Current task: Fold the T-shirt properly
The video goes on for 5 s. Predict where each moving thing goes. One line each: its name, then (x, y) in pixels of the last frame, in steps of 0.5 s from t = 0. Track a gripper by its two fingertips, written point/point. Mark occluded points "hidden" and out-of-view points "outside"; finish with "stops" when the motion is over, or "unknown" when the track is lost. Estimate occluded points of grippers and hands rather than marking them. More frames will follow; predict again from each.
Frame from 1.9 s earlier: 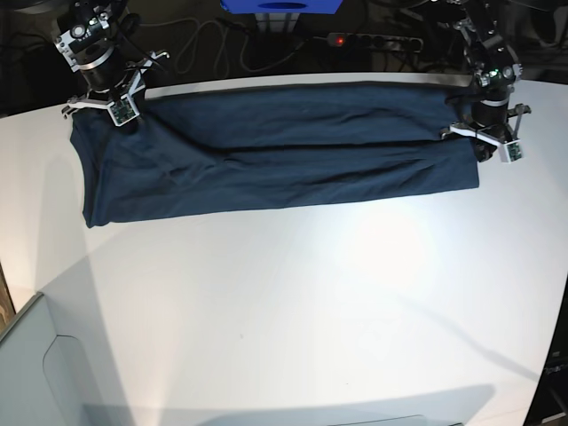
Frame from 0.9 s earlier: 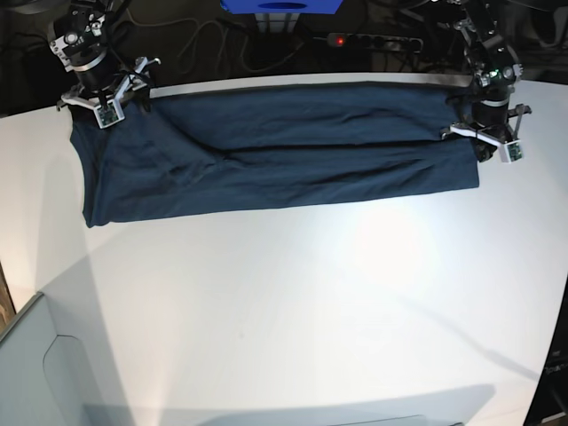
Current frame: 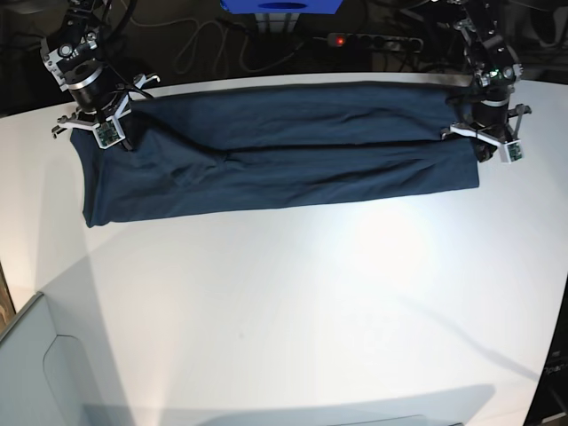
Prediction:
dark blue T-shirt: (272, 149) (272, 150) (272, 150) (272, 150) (272, 150) (272, 150) (274, 150) (263, 152) (238, 154) (225, 154) (220, 154)
robot's left gripper: (494, 159)/(493, 159) (494, 159)/(493, 159) (494, 158)/(492, 159) (501, 155)/(487, 160) (500, 144)/(480, 152) (493, 135)/(474, 144) (484, 140)/(481, 141) (470, 179)/(466, 180) (336, 173)/(332, 172) (285, 163)/(282, 162) (246, 169)/(243, 167)
robot's right gripper: (120, 154)/(119, 154) (98, 157)/(94, 158) (111, 163)/(76, 176) (148, 149)/(116, 162) stops

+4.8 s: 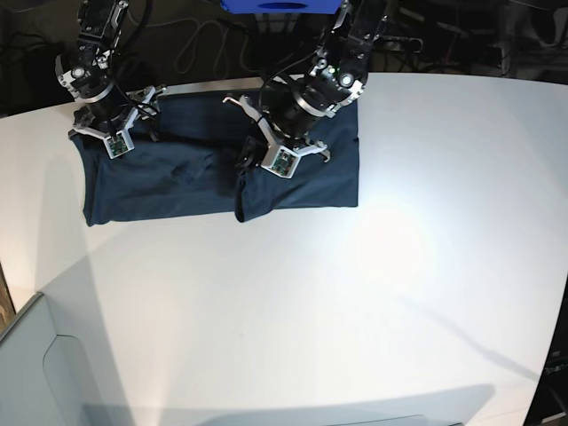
robot's left gripper: (258, 173)/(255, 172) (240, 173)/(237, 171) (249, 174)/(243, 171) (258, 184)/(234, 174) (287, 174)/(263, 163) (222, 143)/(202, 127) (244, 161)/(221, 143) (367, 180)/(342, 173) (382, 182)/(357, 176) (384, 175)/(360, 169) (380, 173)/(356, 168)
robot's right gripper: (146, 148)/(115, 161) (146, 148)/(114, 161) (146, 149)/(114, 161) (146, 149)/(114, 161) (145, 153)/(114, 166) (127, 172)/(93, 185) (108, 174)/(71, 181) (110, 174)/(76, 177) (114, 174)/(82, 176) (106, 177)/(102, 177) (102, 175)/(99, 176)

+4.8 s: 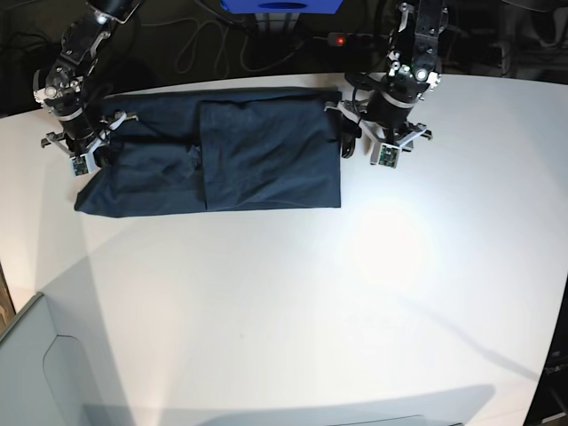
dark blue T-shirt: (217, 152) (234, 154) (265, 154) (275, 154) stops
robot's left gripper: (383, 170)/(359, 164) (375, 176)/(353, 173) (376, 176)/(353, 173) (375, 174)/(353, 172) (376, 174)/(354, 172) (377, 174)/(354, 172) (419, 164)/(396, 164) (478, 164)/(455, 168) (476, 165)/(454, 168) (477, 161)/(455, 165) (505, 145)/(483, 150)
robot's right gripper: (100, 167)/(97, 167) (149, 190)/(146, 191) (268, 176)/(265, 178) (305, 173)/(303, 176) (286, 178)/(284, 181) (286, 170)/(284, 173) (296, 164)/(277, 190) (257, 184)/(229, 212) (233, 167)/(232, 168) (295, 149)/(294, 150) (245, 214)/(245, 215)

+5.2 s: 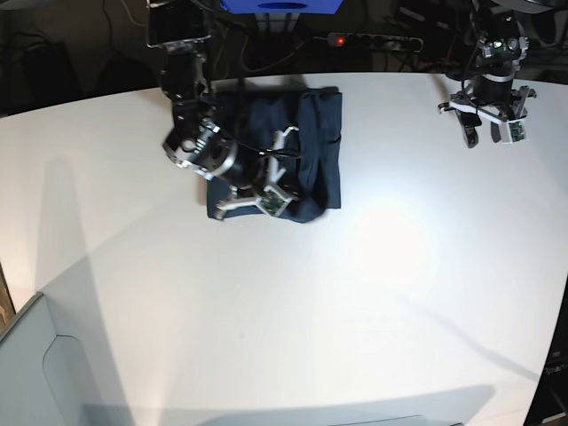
dark blue T-shirt: (273, 153) (274, 153) (275, 153) (275, 153) (274, 156) (267, 171) (246, 174) (216, 168) (207, 162) (211, 156) (216, 154)
robot's left gripper: (504, 143)/(482, 148) (505, 140)/(483, 145) (453, 161)/(425, 168) (360, 164)/(334, 167) (353, 155)/(346, 157) (347, 185)/(343, 184) (264, 229)/(262, 226) (218, 233)/(217, 229) (233, 251)/(225, 225) (289, 314)/(270, 288) (485, 254)/(458, 252)
robot's right gripper: (286, 209)/(285, 209) (314, 198)/(313, 199) (243, 191)/(242, 191) (182, 179)/(181, 180) (170, 176)/(169, 177) (120, 181)/(119, 182) (75, 164)/(74, 164) (63, 146)/(62, 146) (77, 152)/(76, 152) (159, 140)/(158, 140) (186, 128)/(185, 128)

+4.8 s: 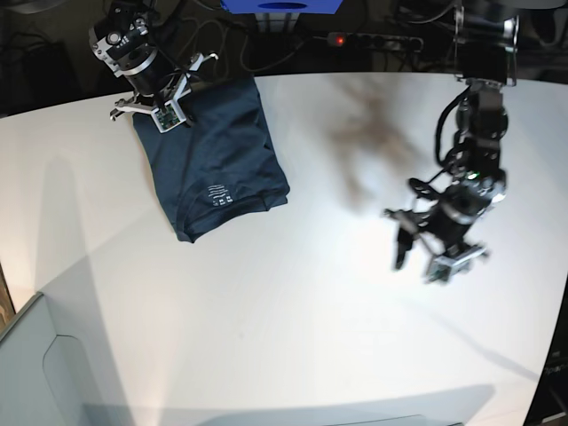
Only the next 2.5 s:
dark blue T-shirt: (211, 156) (224, 151) stops
robot's left gripper: (432, 292)/(404, 282) (491, 235)/(464, 234) (500, 218)/(473, 217) (506, 135)/(506, 135) (478, 25)/(478, 25) outside
robot's right gripper: (181, 132)/(180, 133) (209, 121)/(208, 121) (203, 137)/(202, 137) (166, 84)/(165, 85) (194, 26)/(193, 26) (195, 18)/(194, 18)

